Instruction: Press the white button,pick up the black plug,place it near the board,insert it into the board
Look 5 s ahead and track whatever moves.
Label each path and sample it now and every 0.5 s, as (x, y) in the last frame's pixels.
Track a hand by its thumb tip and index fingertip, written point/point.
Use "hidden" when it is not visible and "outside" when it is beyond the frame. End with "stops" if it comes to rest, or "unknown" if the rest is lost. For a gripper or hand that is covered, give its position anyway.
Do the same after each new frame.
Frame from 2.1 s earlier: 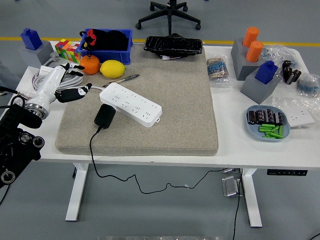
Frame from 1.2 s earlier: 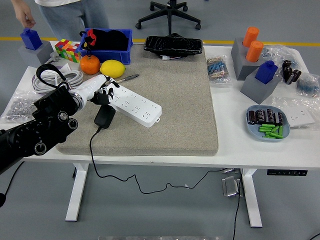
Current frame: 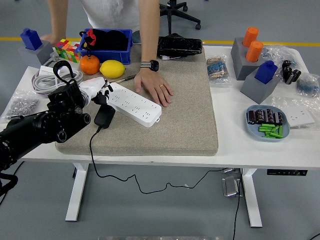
white and black robot hand: (107, 91)/(113, 91) (107, 90)/(113, 92) (110, 84)/(115, 84) (110, 74)/(116, 71) (112, 88)/(109, 66) (110, 111)/(100, 87) (116, 118)/(98, 97) (120, 121)/(101, 98) (120, 123)/(102, 103) (118, 123)/(103, 104) (115, 122)/(103, 104)
human hand on the right: (138, 91)/(158, 104) (139, 92)/(157, 104) (139, 92)/(158, 104) (137, 91)/(158, 104) (137, 91)/(158, 104) (137, 91)/(158, 104) (139, 92)/(159, 104) (150, 96)/(166, 109) (151, 99)/(166, 113) (153, 100)/(166, 114) (155, 101)/(166, 114)

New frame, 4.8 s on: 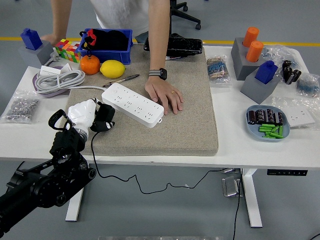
black power plug: (105, 116) (106, 115) (115, 108) (122, 104) (124, 104) (123, 104) (122, 105) stops
white and black robot hand: (114, 123)/(102, 104) (115, 121)/(103, 103) (123, 115)/(111, 96) (131, 111)/(119, 92) (131, 111)/(121, 92) (131, 111)/(121, 91) (130, 113)/(120, 93) (130, 113)/(119, 94) (134, 113)/(119, 94) (138, 109)/(121, 93) (141, 105)/(122, 86)
human hand on the right: (155, 101)/(166, 114) (155, 102)/(166, 114) (141, 94)/(166, 113) (133, 90)/(166, 112) (133, 90)/(166, 112) (133, 91)/(166, 113) (133, 91)/(166, 113) (133, 91)/(161, 107) stops

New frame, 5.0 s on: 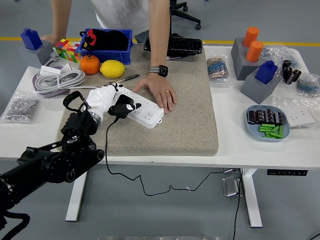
white and black robot hand: (141, 105)/(122, 86) (140, 94)/(120, 71) (132, 114)/(121, 88) (128, 127)/(122, 99) (131, 126)/(125, 99) (134, 124)/(128, 98) (137, 115)/(130, 89) (127, 92)/(117, 64) (86, 73)/(66, 48) (58, 65)/(35, 47) (37, 58)/(13, 41)
human hand on the right: (134, 91)/(161, 107) (135, 93)/(162, 107) (135, 93)/(162, 107) (135, 93)/(162, 107) (135, 93)/(163, 107) (135, 93)/(163, 107) (135, 93)/(163, 107) (142, 89)/(165, 102) (86, 9)/(91, 11) outside outside

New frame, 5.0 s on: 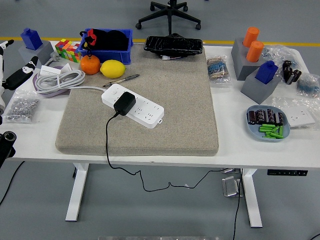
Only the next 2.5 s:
white and black robot hand: (37, 58)/(13, 41) (22, 52)/(2, 37) (18, 54)/(0, 39) (16, 54)/(0, 40) (14, 56)/(0, 41) (14, 57)/(0, 43)

